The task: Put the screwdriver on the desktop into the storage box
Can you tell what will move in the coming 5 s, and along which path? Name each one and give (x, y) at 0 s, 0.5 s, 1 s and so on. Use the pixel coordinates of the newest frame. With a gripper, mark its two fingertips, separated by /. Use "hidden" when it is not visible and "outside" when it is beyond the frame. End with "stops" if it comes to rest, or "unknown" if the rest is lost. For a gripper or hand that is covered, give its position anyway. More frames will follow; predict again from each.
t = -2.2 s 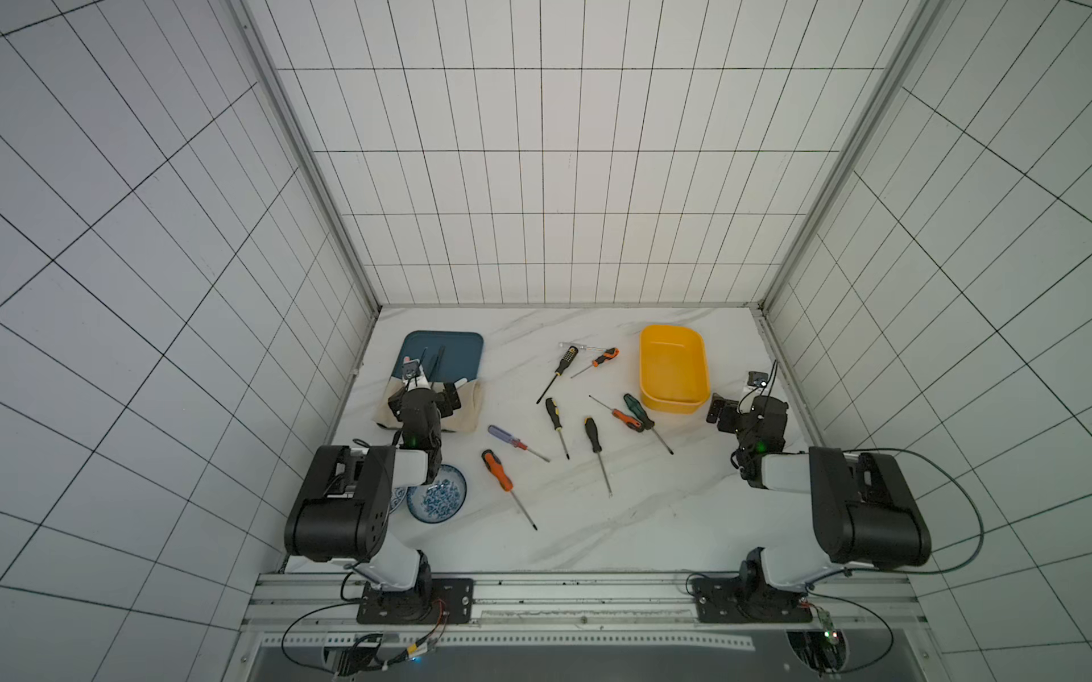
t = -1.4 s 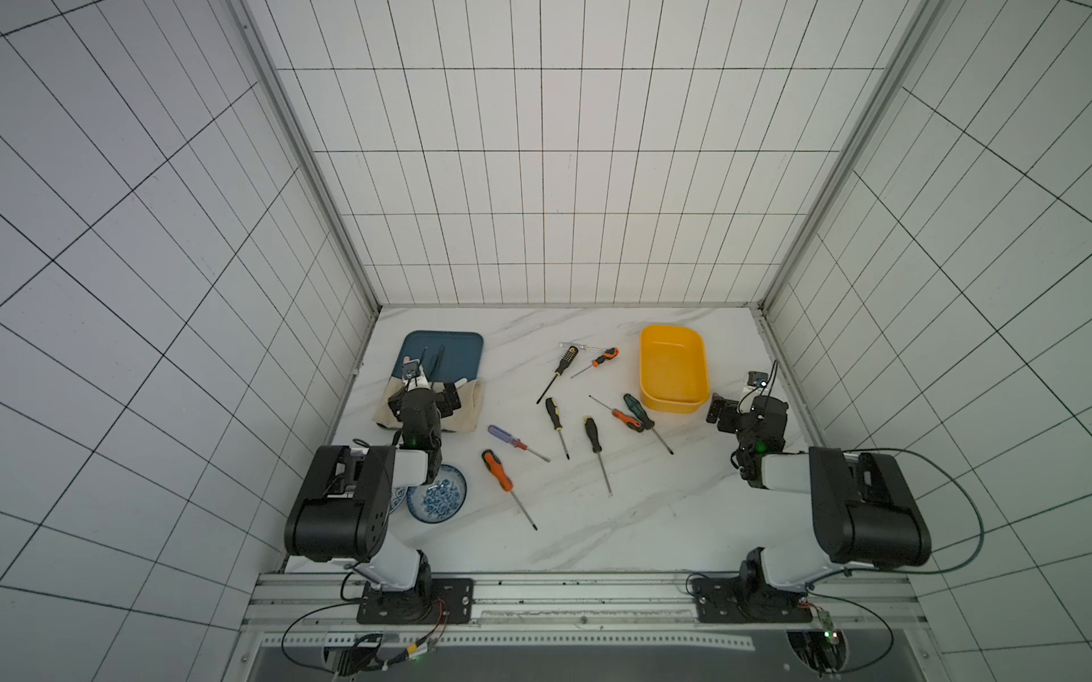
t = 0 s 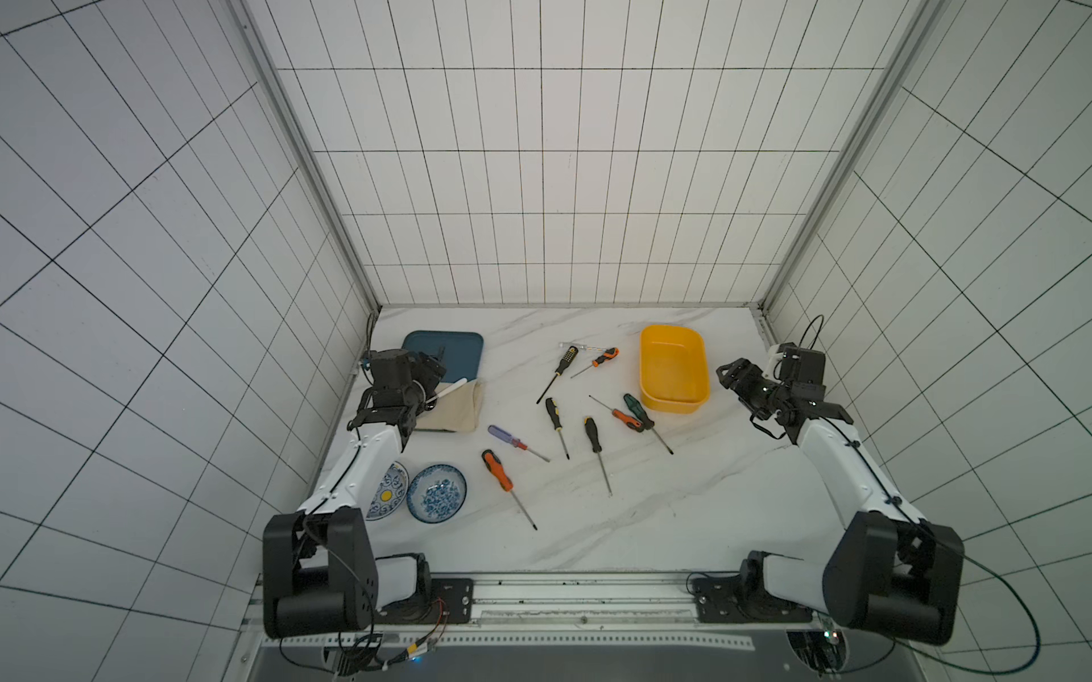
green-handled screwdriver: (645, 419) (645, 419) (645, 419) (645, 419) (640, 421) (635, 423) (628, 425) (630, 409) (642, 378) (664, 350) (659, 352)
robot's left gripper: (417, 389)/(436, 359) (490, 410)/(517, 394) (506, 432)/(536, 421) (506, 432)/(536, 422) (506, 433)/(536, 422) (505, 435)/(536, 424) stops
robot's right gripper: (718, 370)/(739, 390) (662, 403)/(686, 412) (646, 414)/(666, 417) (643, 420)/(660, 421) (635, 425)/(650, 424) (629, 428)/(642, 427) (625, 430)/(635, 428) (627, 416)/(637, 415) (634, 384)/(645, 384) (661, 350)/(672, 352) (653, 352)/(663, 354)

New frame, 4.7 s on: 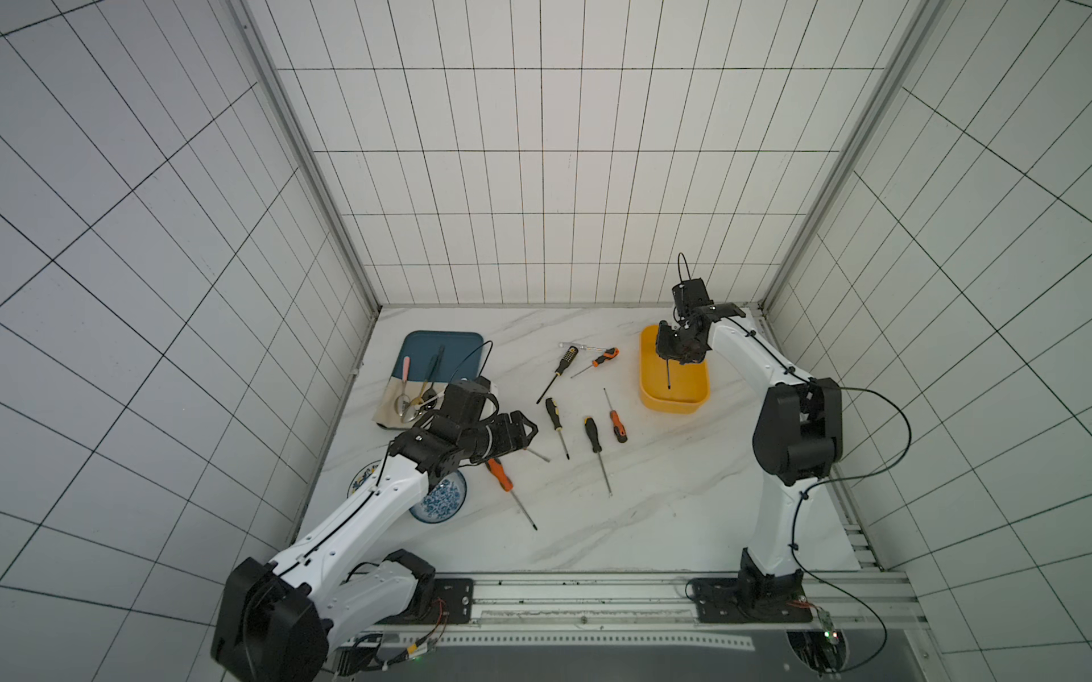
green-handled screwdriver: (665, 350) (655, 353) (651, 360) (647, 364) (647, 365) (647, 365) (647, 365) (647, 365) (647, 365) (647, 365) hidden
robot's left gripper: (507, 441)/(536, 429) (506, 443)/(535, 431) (505, 446)/(534, 434) (504, 445)/(534, 433) (504, 445)/(534, 433) (507, 445)/(537, 434) (531, 439)/(560, 430) stops
robot's right gripper: (660, 352)/(671, 354) (650, 355)/(659, 358) (646, 361)/(655, 364) (643, 363)/(655, 367) (646, 353)/(659, 357) (645, 356)/(660, 360) (627, 404)/(643, 405) (613, 425)/(629, 425) (611, 432)/(625, 431) (614, 432)/(624, 431) (616, 416)/(627, 415)

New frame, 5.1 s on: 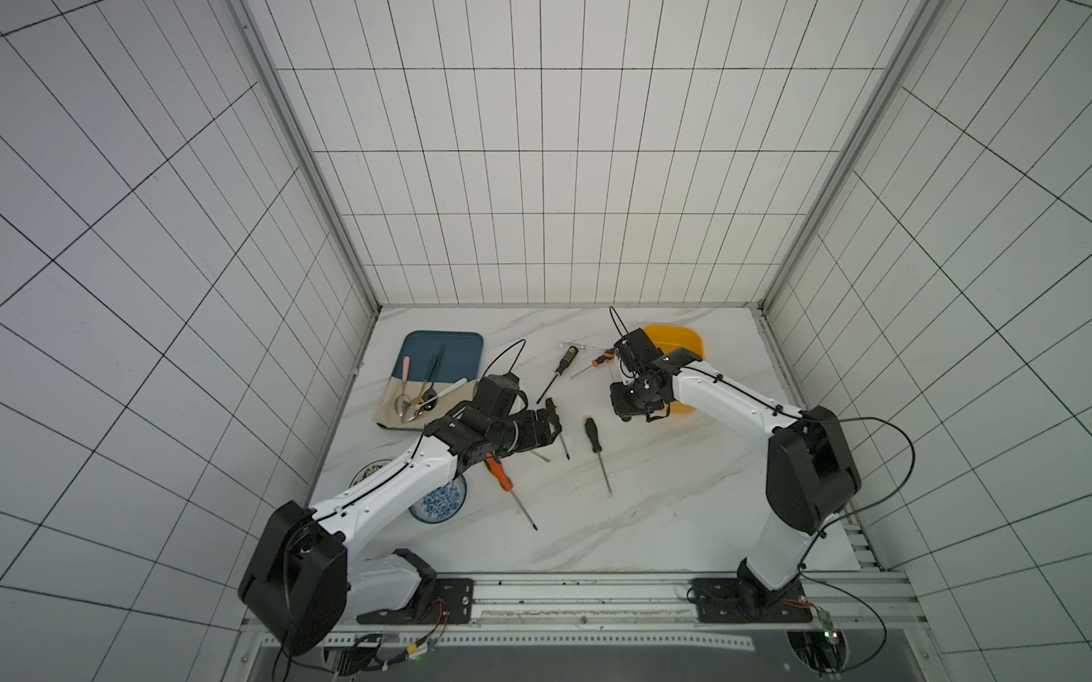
orange and black screwdriver: (619, 396) (647, 367) (661, 358) (660, 364) stops
robot's left gripper: (530, 437)/(560, 428) (529, 440)/(559, 431) (527, 444)/(557, 435) (527, 445)/(556, 436) (526, 445)/(556, 436) (525, 447)/(554, 438) (523, 448)/(553, 439) (522, 441)/(552, 432) (508, 456)/(538, 446) (498, 459)/(528, 446) (498, 459)/(528, 447)
robot's right gripper: (618, 408)/(628, 407) (647, 374)/(658, 375) (659, 368)/(669, 370) (658, 374)/(668, 375) (658, 373)/(668, 374) (654, 373)/(669, 375) (658, 360)/(673, 363) (652, 377)/(668, 379) (620, 414)/(637, 414) (598, 439)/(613, 437) (586, 443)/(599, 440)

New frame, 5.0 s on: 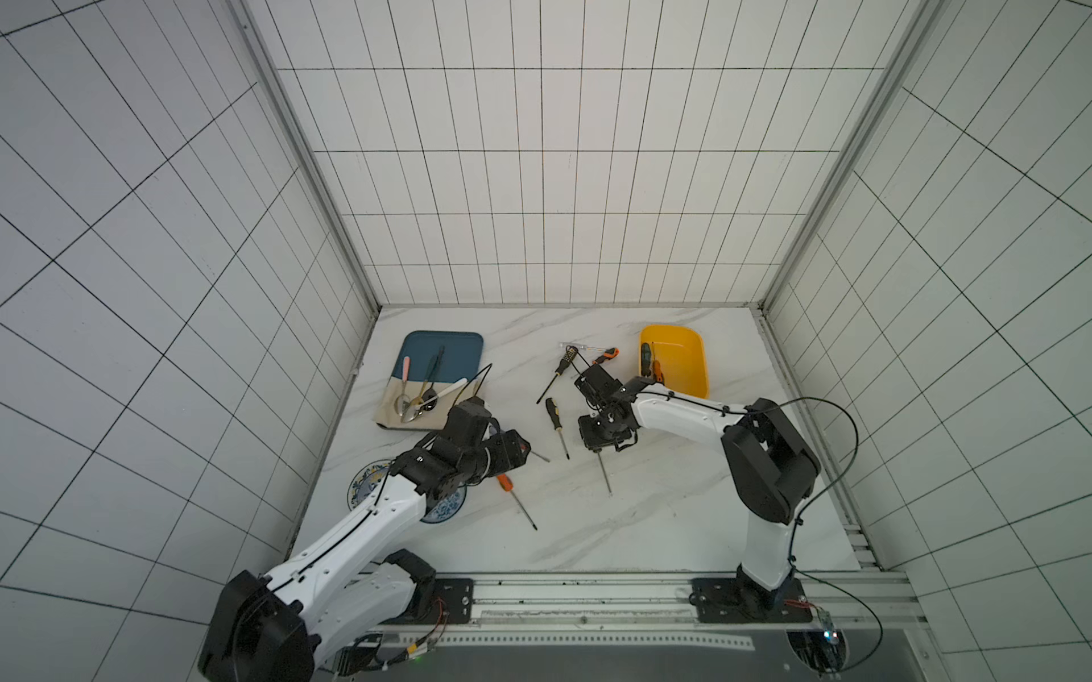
black-handled screwdriver: (597, 450) (597, 452) (597, 452) (618, 422) (657, 372) (678, 356) (674, 360) (669, 363) stops
robot's left gripper: (498, 459)/(528, 447) (498, 459)/(528, 447) (498, 460)/(528, 447) (514, 455)/(543, 444) (541, 445)/(570, 437) (542, 446)/(571, 438) (539, 446)/(568, 438) (535, 448)/(565, 441) (535, 449)/(565, 441) (534, 449)/(564, 442) (527, 444)/(557, 435)
robot's right gripper: (586, 443)/(599, 440) (587, 448)/(598, 446) (589, 447)/(597, 445) (610, 412)/(618, 411) (658, 355)/(665, 356) (678, 348)/(685, 349) (673, 360)/(680, 361) (670, 362)/(676, 363) (666, 365)/(673, 367) (663, 365)/(676, 367) (669, 351)/(683, 354)

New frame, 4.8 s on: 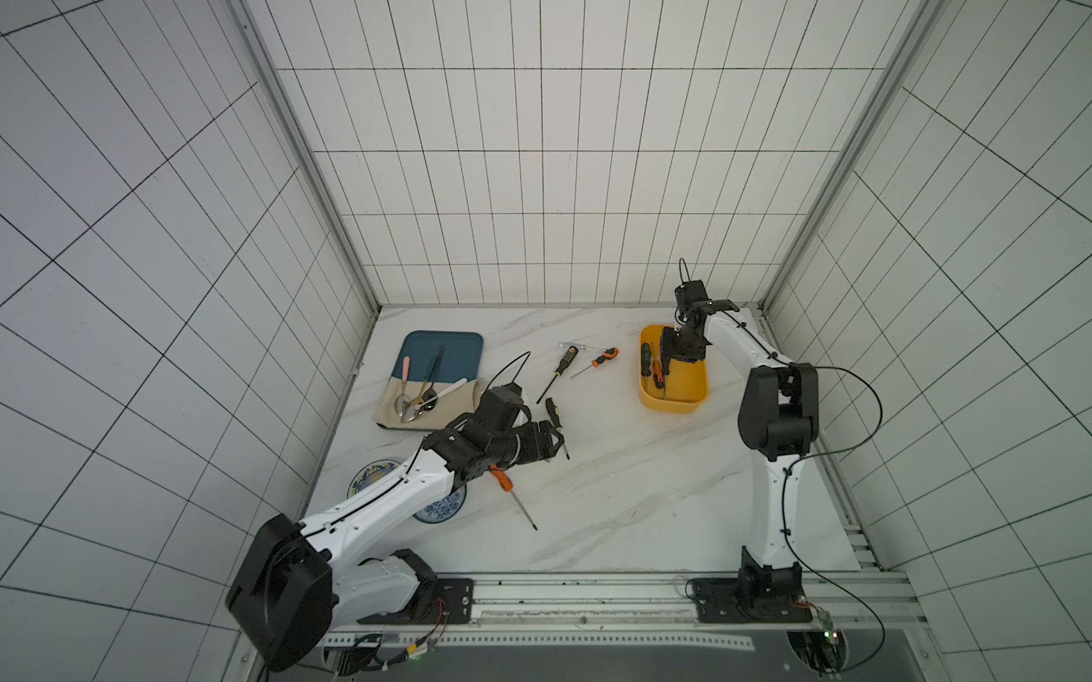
black and yellow screwdriver: (556, 425) (556, 425) (556, 425) (556, 425) (556, 425) (556, 425) (556, 425) (564, 420) (606, 396) (649, 373) (680, 359)
robot's left gripper: (532, 447)/(562, 439) (514, 440)/(544, 429) (488, 442)/(516, 425) (479, 447)/(504, 426) (482, 447)/(506, 427) (482, 448)/(506, 428) (485, 450)/(508, 430) (492, 449)/(515, 430) (538, 442)/(565, 429) (552, 445)/(580, 435) (545, 448)/(574, 439)
robot's right gripper: (666, 355)/(679, 357) (661, 360)/(677, 363) (610, 384)/(627, 383) (566, 406)/(581, 403) (550, 411)/(564, 408) (550, 418)/(562, 414) (551, 424)/(559, 421) (557, 419)/(564, 417) (603, 391)/(610, 390) (652, 370)/(659, 370) (679, 355)/(686, 356)

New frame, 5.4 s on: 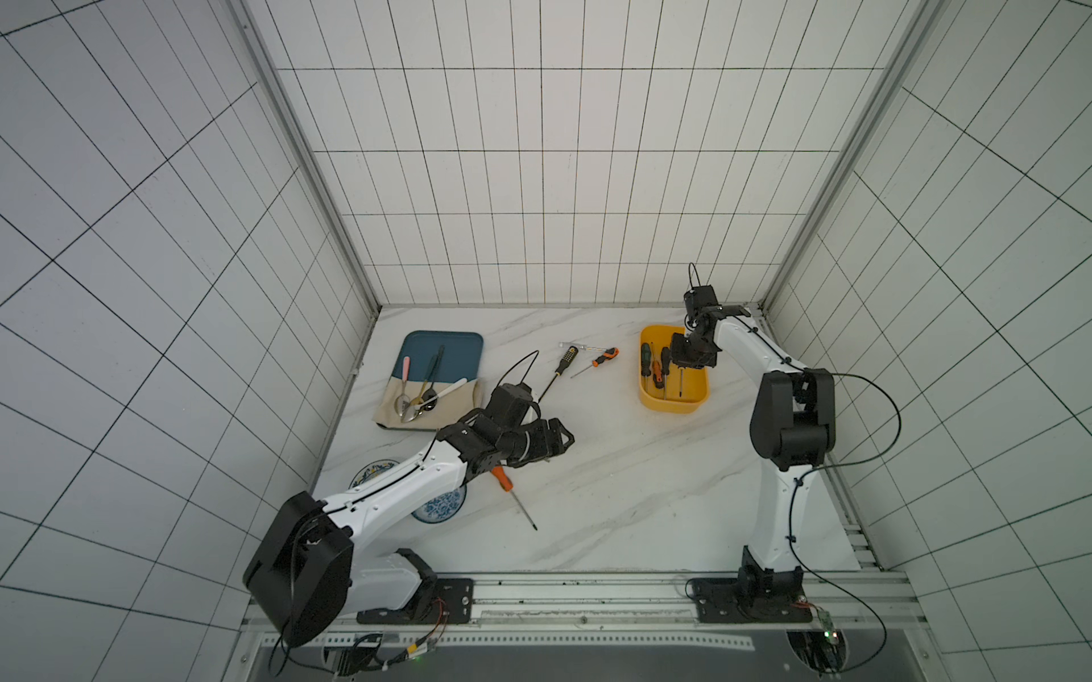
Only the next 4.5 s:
large orange screwdriver: (507, 484) (507, 484) (507, 484) (507, 484) (507, 484) (507, 484) (507, 484) (507, 484) (507, 486) (519, 465)
robot's left gripper: (543, 449)/(572, 439) (539, 452)/(568, 442) (537, 452)/(567, 442) (534, 452)/(563, 442) (522, 451)/(551, 439) (499, 467)/(529, 452) (486, 487)/(512, 473) (481, 477)/(504, 464) (489, 467)/(500, 460) (498, 445)/(509, 437)
robot's right gripper: (680, 362)/(687, 363) (679, 367)/(685, 368) (676, 370)/(683, 371) (674, 365)/(684, 367) (668, 359)/(680, 361) (647, 380)/(662, 381) (634, 418)/(649, 419) (624, 425)/(639, 425) (616, 433)/(630, 432) (603, 437)/(620, 436)

